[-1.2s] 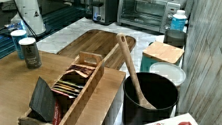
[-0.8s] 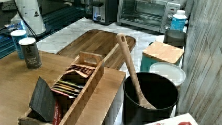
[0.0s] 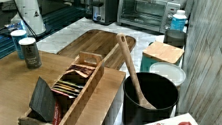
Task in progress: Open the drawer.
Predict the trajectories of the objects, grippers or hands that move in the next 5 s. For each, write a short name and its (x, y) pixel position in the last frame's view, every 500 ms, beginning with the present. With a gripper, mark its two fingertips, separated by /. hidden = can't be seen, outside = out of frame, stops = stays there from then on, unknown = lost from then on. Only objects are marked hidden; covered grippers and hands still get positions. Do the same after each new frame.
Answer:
black robot gripper: outside outside (92, 25)/(105, 19) (86, 34)/(98, 28) (83, 41)/(97, 35) (81, 48)/(96, 42) (79, 55)/(96, 48) (77, 60)/(93, 53) (75, 64)/(90, 58) (76, 64)/(91, 58) (79, 60)/(94, 54)

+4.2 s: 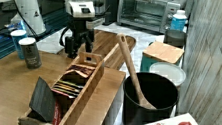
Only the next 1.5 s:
black robot gripper: (74, 66)/(89, 60) (77, 62)/(92, 56) (81, 59)/(96, 53) (84, 55)/(99, 49)

